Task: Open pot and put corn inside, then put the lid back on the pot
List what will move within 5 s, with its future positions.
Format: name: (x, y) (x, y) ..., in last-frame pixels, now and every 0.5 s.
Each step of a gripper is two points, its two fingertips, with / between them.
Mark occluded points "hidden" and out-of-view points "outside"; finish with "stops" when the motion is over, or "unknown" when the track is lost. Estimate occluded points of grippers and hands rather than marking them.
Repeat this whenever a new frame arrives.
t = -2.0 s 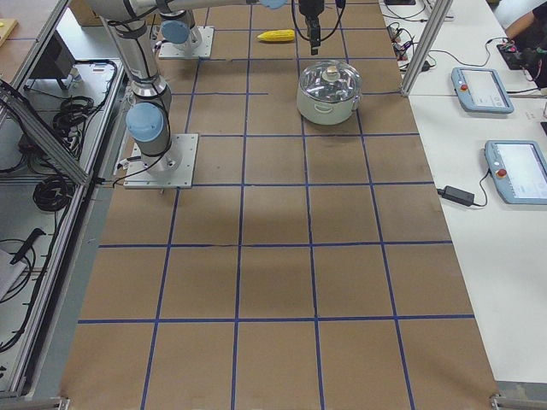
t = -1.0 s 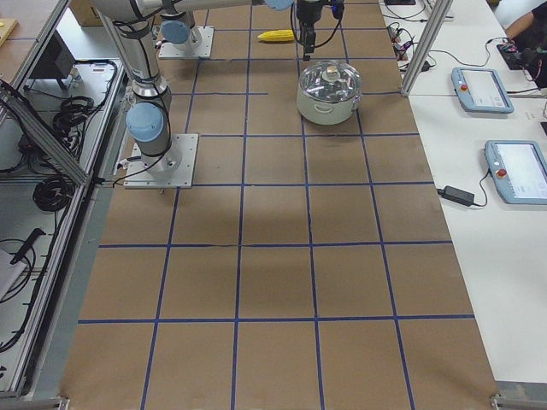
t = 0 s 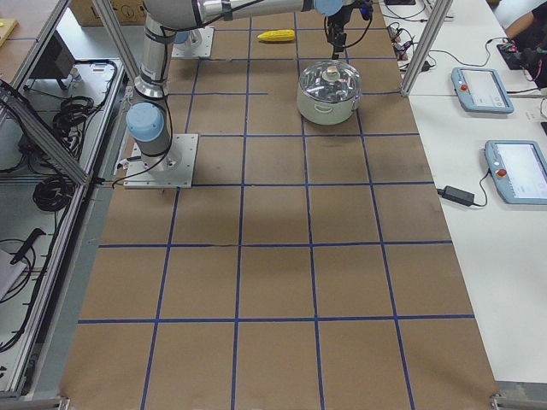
glass pot lid: (329, 80) (329, 80) (329, 80) (329, 80) (329, 80) (329, 80) (329, 80) (329, 81) (332, 84) (335, 73) (338, 63)
robot's right gripper: (330, 43)/(334, 59) (338, 53)/(343, 68) (339, 59)/(343, 74) (337, 64)/(341, 79) (337, 65)/(342, 79) (336, 68)/(340, 82) (332, 69)/(337, 83) (332, 70)/(336, 83) (334, 73)/(337, 82) (335, 72)/(337, 80) (339, 53)/(342, 61)

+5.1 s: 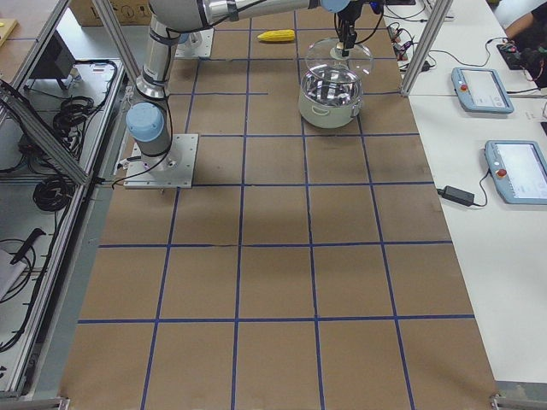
glass pot lid: (338, 60) (351, 67) (358, 84) (363, 102) (366, 110) (367, 110) (367, 111) (368, 111) (368, 112) (369, 112) (370, 99)
yellow corn cob: (277, 36) (277, 36) hidden hidden hidden hidden hidden hidden (332, 74) (329, 92) (330, 93)
robot's left gripper: outside outside/(286, 9) (281, 22)/(280, 32) (281, 31)/(280, 41) (283, 34)/(283, 38) (295, 27)/(294, 32) (320, 30)/(320, 33) (335, 49)/(335, 52) (338, 70)/(339, 73) (337, 68)/(339, 79) (335, 36)/(336, 47)
robot's right gripper: (342, 48)/(345, 56) (355, 51)/(359, 61) (366, 77)/(368, 89) (370, 94)/(371, 106) (372, 98)/(374, 110) (372, 96)/(374, 108) (372, 97)/(374, 108) (372, 97)/(374, 109) (373, 99)/(375, 111) (374, 100)/(377, 111) (374, 86)/(376, 96)

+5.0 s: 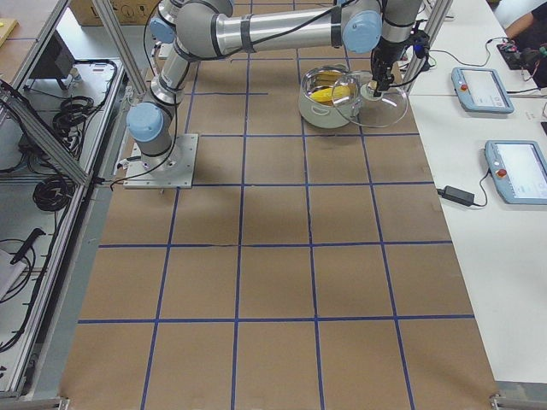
glass pot lid: (370, 99) (362, 79) (354, 76) (346, 75) (338, 75) (336, 78) (333, 81) stops
robot's left gripper: (335, 36)/(336, 47) outside/(304, 5) outside outside stops
robot's right gripper: (374, 86)/(376, 96) (365, 65)/(368, 74) (356, 61)/(358, 70) (347, 64)/(348, 72) (342, 65)/(343, 73) (338, 69)/(340, 77) (337, 71)/(338, 79) stops

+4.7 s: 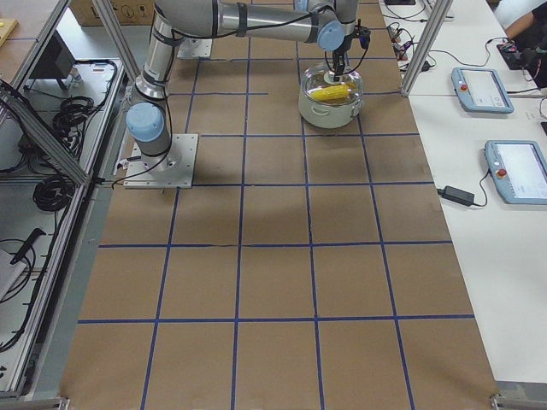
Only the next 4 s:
robot's right gripper: (335, 73)/(336, 81) (335, 73)/(336, 81) (335, 70)/(336, 82) (338, 70)/(340, 82) (342, 66)/(346, 79) (319, 53)/(323, 68) (289, 47)/(292, 63) (284, 48)/(287, 65) (285, 50)/(287, 66)

